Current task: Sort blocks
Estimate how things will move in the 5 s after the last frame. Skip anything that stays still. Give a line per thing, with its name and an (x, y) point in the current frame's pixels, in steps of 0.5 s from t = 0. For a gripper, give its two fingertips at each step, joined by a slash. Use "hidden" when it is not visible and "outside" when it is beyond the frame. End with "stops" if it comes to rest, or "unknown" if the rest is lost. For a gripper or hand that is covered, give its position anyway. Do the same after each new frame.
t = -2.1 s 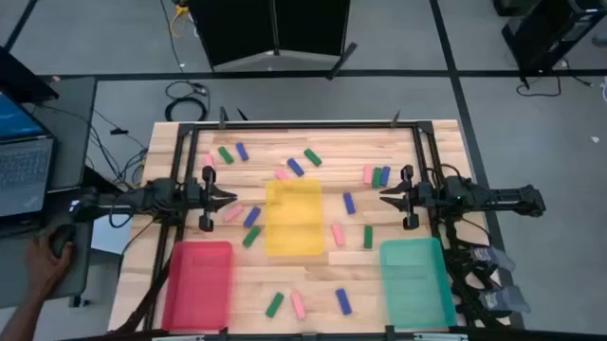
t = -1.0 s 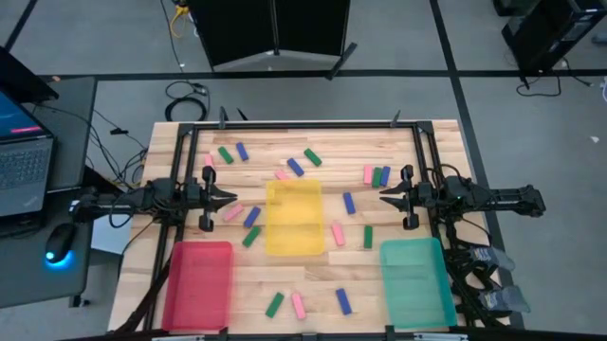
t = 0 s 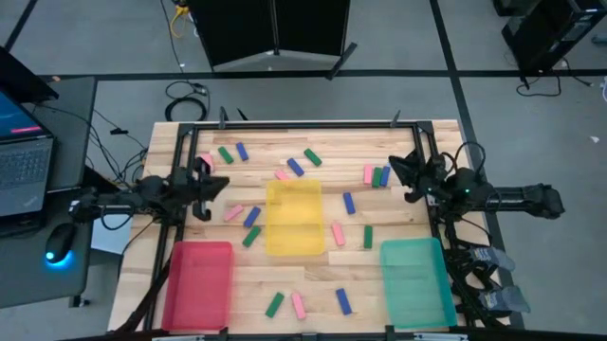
green block: (368, 237) (368, 237) (368, 237) (368, 237) (368, 237) (369, 237) (370, 238) hidden hidden hidden (406, 277)
robot's left gripper: (229, 178)/(229, 181) (228, 165)/(228, 167) (234, 165)/(235, 167) (234, 163)/(236, 168) (234, 163)/(236, 168) (234, 163)/(236, 168) (234, 163)/(236, 168) (235, 165)/(237, 169) (237, 167)/(239, 171) (225, 161)/(234, 164) (208, 162)/(219, 164)
robot's right gripper: (389, 158)/(389, 155) (367, 160)/(368, 156) (360, 204)/(363, 199) (365, 225)/(376, 217) (363, 233)/(378, 224) (360, 238)/(372, 232) (362, 232)/(368, 229) (364, 231)/(367, 226) (402, 266)/(407, 258) (383, 256)/(395, 240) (355, 239)/(364, 223)

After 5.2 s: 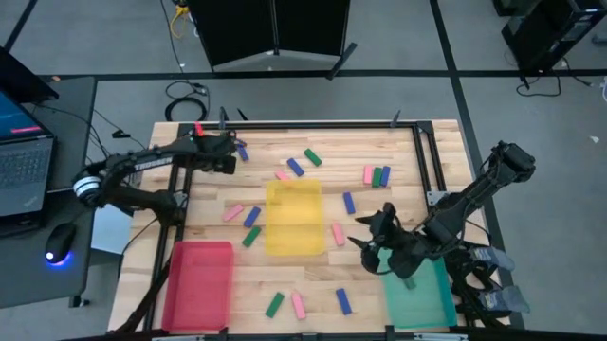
pink block: hidden (210, 163) (210, 163) (213, 165) (223, 178) (232, 191) hidden hidden hidden (208, 278) (208, 278)
robot's left gripper: (206, 162)/(216, 164) (204, 162)/(214, 163) (207, 166)/(217, 166) (211, 166)/(216, 166) (213, 159)/(218, 159) (232, 182)/(235, 185) (224, 238)/(225, 242) (201, 270)/(204, 274) (199, 267)/(206, 280) (241, 207)/(250, 219) (245, 180)/(255, 192)
robot's right gripper: (348, 238)/(355, 221) (348, 238)/(353, 221) (346, 233)/(352, 218) (345, 233)/(350, 219) (343, 233)/(348, 220) (338, 214)/(344, 202) (335, 204)/(342, 192) (335, 201)/(342, 189) (335, 201)/(342, 189) (345, 177)/(356, 171) (346, 198)/(359, 190)

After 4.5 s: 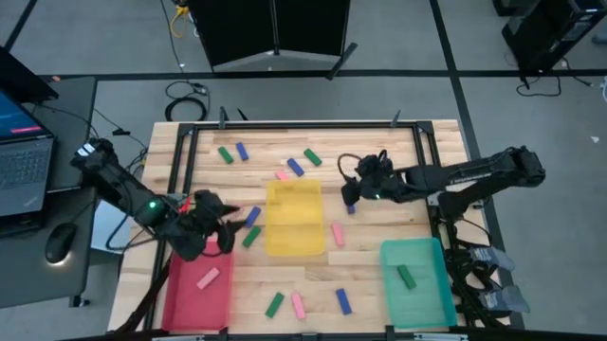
blue block: (349, 203) hidden hidden hidden (320, 192) (300, 211) (281, 227) stops
robot's left gripper: (241, 207)/(250, 219) (245, 180)/(255, 192) (227, 162)/(237, 174) (225, 160)/(236, 171) (228, 165)/(240, 174) (226, 158)/(241, 163) (215, 146)/(230, 149) (218, 146)/(232, 148) (220, 154)/(234, 153) (220, 158)/(234, 158) (224, 157)/(229, 158)
robot's right gripper: (345, 177)/(356, 171) (346, 198)/(359, 190) (344, 207)/(359, 199) (349, 205)/(354, 202) (328, 196)/(332, 192) (296, 213)/(302, 204) (301, 202)/(310, 185) (313, 213)/(321, 195) (312, 226)/(319, 208) stops

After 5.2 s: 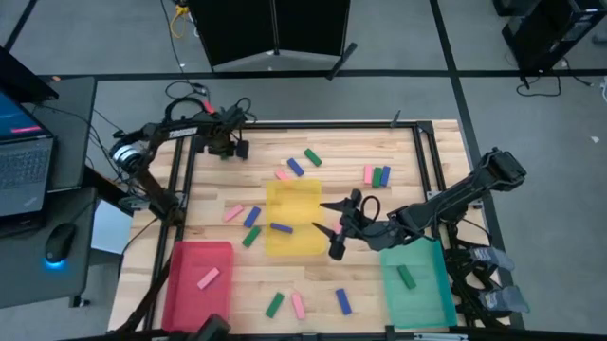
green block: (224, 152) (277, 147) (339, 196) (379, 237) (396, 253) (405, 254) (413, 254) (420, 255) stops
robot's left gripper: (224, 153)/(229, 154) (278, 151)/(282, 154) (339, 198)/(341, 203) (380, 239)/(381, 245) (396, 255)/(396, 260) (394, 253)/(395, 263) (400, 235)/(401, 248) (389, 221)/(390, 224) (390, 221)/(390, 221) (365, 211)/(365, 211) (290, 172)/(290, 172)
robot's right gripper: (314, 223)/(321, 204) (356, 196)/(368, 179) (368, 194)/(379, 176) (371, 195)/(380, 175) (370, 196)/(380, 176) (370, 196)/(379, 176) (374, 201)/(382, 180) (376, 206)/(383, 184) (377, 212)/(385, 189) (378, 212)/(386, 189) (338, 211)/(347, 195)

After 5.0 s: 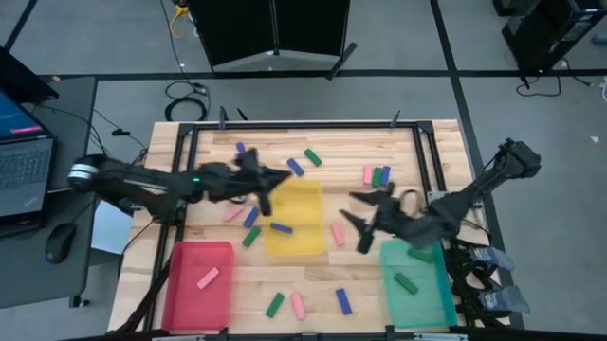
pink block: (338, 234) (338, 234) (338, 234) (339, 234) (335, 217) (275, 224) (224, 254) (212, 259) (208, 257) stops
robot's left gripper: (290, 172)/(290, 172) (239, 152)/(239, 152) (234, 150)/(234, 150) (234, 150)/(234, 150) (234, 150)/(234, 150) (230, 145)/(230, 146) (220, 143)/(221, 143) (221, 143)/(221, 143) (222, 146)/(223, 146) (241, 166)/(242, 167) (239, 199)/(245, 207)
robot's right gripper: (338, 211)/(347, 195) (341, 241)/(350, 230) (335, 245)/(349, 233) (341, 237)/(350, 231) (340, 223)/(345, 219) (276, 226)/(278, 219) (225, 261)/(225, 253) (219, 271)/(219, 256) (220, 250)/(221, 230) (290, 204)/(297, 189) (342, 190)/(351, 177)

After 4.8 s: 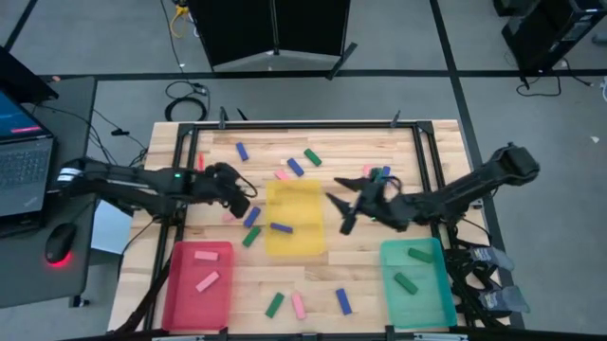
pink block: (233, 213) hidden hidden hidden hidden hidden hidden hidden (195, 264) stops
robot's left gripper: (242, 188)/(246, 192) (231, 204)/(238, 213) (229, 208)/(236, 218) (231, 213)/(234, 217) (238, 195)/(241, 199) (211, 254)/(212, 260) (200, 267)/(203, 282) (247, 227)/(253, 247) (252, 175)/(269, 192) (280, 154)/(292, 172) (227, 119)/(241, 132)
robot's right gripper: (327, 193)/(335, 179) (347, 193)/(356, 180) (348, 193)/(356, 180) (348, 193)/(356, 181) (348, 193)/(356, 181) (348, 193)/(356, 181) (347, 195)/(354, 183) (345, 191)/(353, 180) (337, 186)/(346, 178) (324, 164)/(333, 155) (315, 149)/(324, 141)

